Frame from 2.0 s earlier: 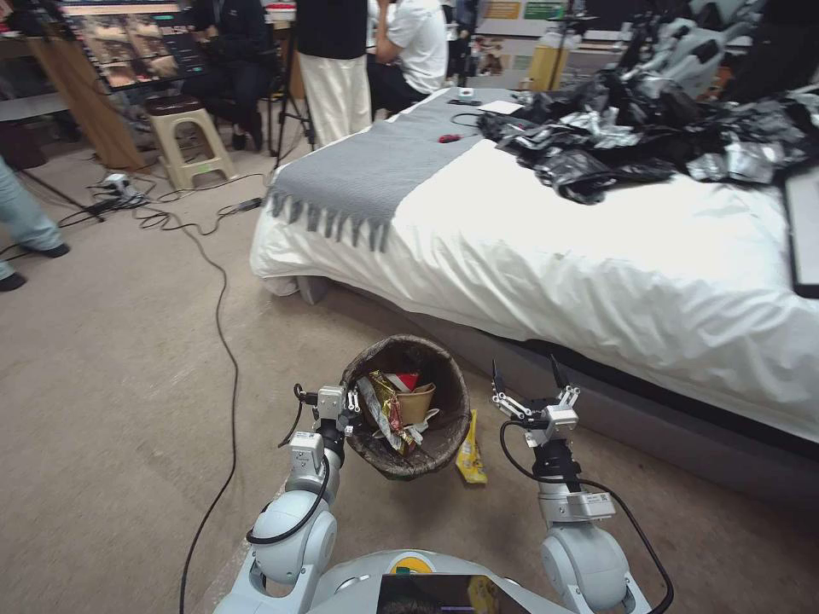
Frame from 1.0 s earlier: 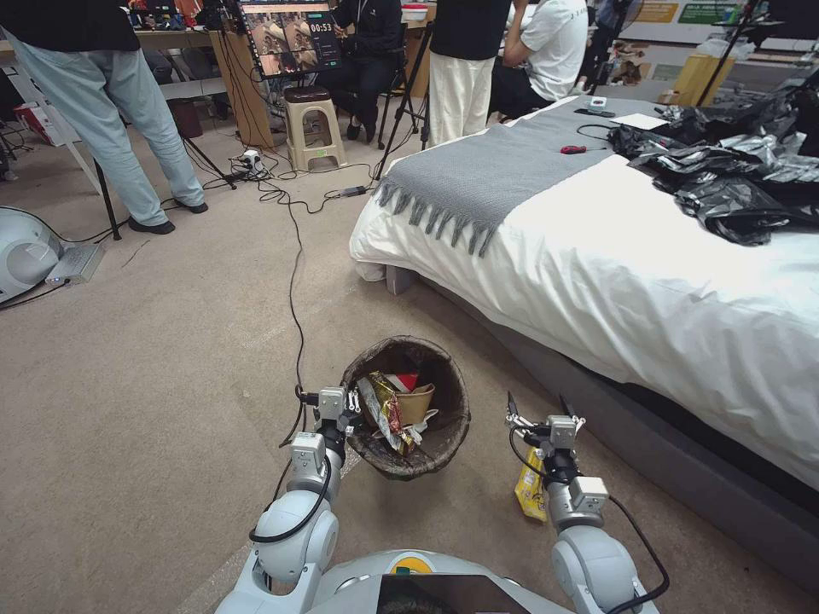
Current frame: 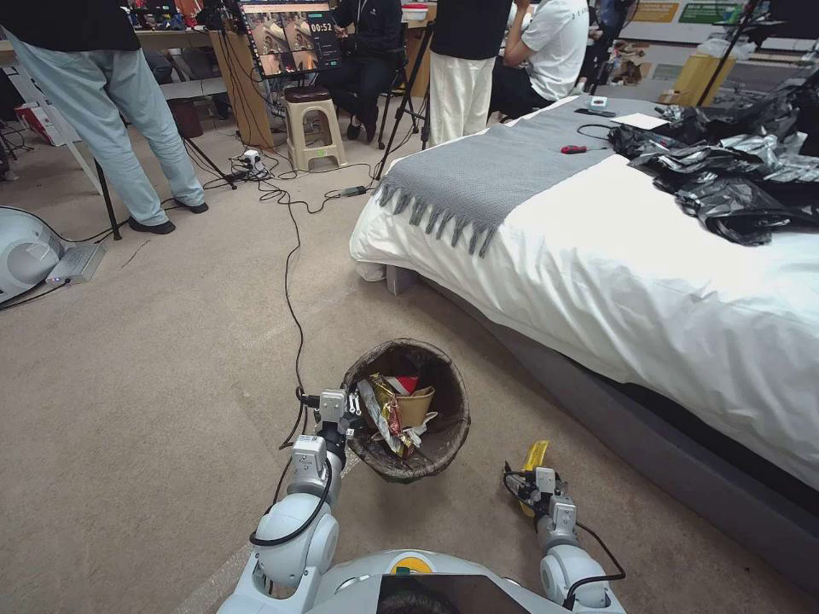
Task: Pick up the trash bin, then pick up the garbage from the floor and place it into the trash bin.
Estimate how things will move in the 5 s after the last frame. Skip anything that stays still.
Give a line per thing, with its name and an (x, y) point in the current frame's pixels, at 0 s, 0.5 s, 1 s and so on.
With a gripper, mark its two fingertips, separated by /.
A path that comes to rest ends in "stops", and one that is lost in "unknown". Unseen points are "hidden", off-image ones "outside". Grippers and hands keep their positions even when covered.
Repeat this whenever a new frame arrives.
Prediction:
yellow snack wrapper: (531, 480) (531, 476) (529, 474) (524, 458) (508, 388) (466, 351) (405, 395) (402, 408) (404, 413) stops
robot's right gripper: (549, 469)/(508, 463) (545, 478)/(513, 473) (534, 471)/(525, 469) (530, 466)/(530, 466) (545, 377)/(545, 377) (440, 336)/(439, 336) (391, 390)/(391, 390) (402, 388)/(397, 392) (421, 379)/(389, 401) (448, 353)/(400, 382) (555, 361)/(498, 369)

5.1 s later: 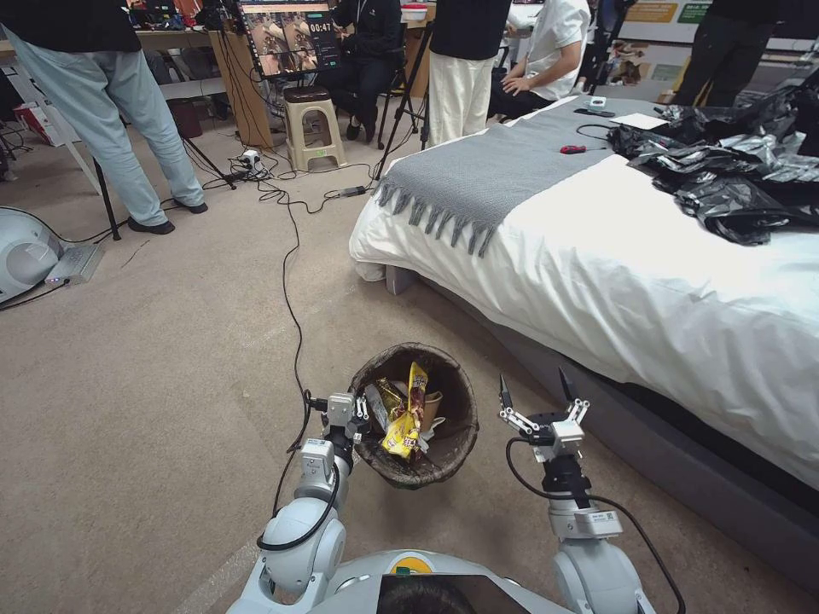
trash bin with dark liner: (413, 414) (412, 414) (403, 397) (384, 385) (369, 378) (374, 389) (383, 409) (388, 430) (376, 429) (373, 424) (376, 421)
yellow snack wrapper: (406, 413) (406, 413) (398, 397) (380, 386) (366, 379) (364, 389) (371, 409) (376, 429) (365, 428) (364, 424) (367, 421)
robot's left gripper: (366, 379)/(366, 379) (365, 378)/(365, 378) (355, 365)/(355, 365) (329, 347)/(329, 347) (313, 350)/(313, 350) (311, 360)/(311, 360) (341, 379)/(342, 379) (341, 410)/(341, 410) (332, 411)/(332, 411) (328, 414)/(337, 411) (320, 409)/(353, 401)
robot's right gripper: (558, 370)/(502, 377) (551, 370)/(497, 377) (551, 370)/(497, 377) (552, 371)/(498, 378) (551, 373)/(497, 379) (549, 374)/(495, 381) (548, 374)/(494, 382) stops

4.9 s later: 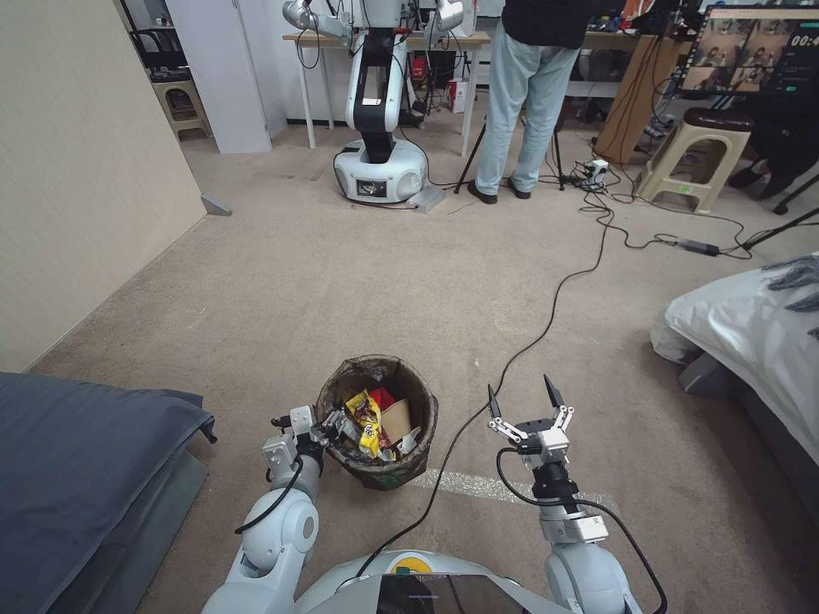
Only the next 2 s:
robot's left gripper: (322, 412)/(350, 404) (313, 393)/(356, 387) (308, 361)/(358, 365) stops
robot's right gripper: (542, 378)/(489, 387) (551, 373)/(497, 379) (562, 367)/(506, 370) stops

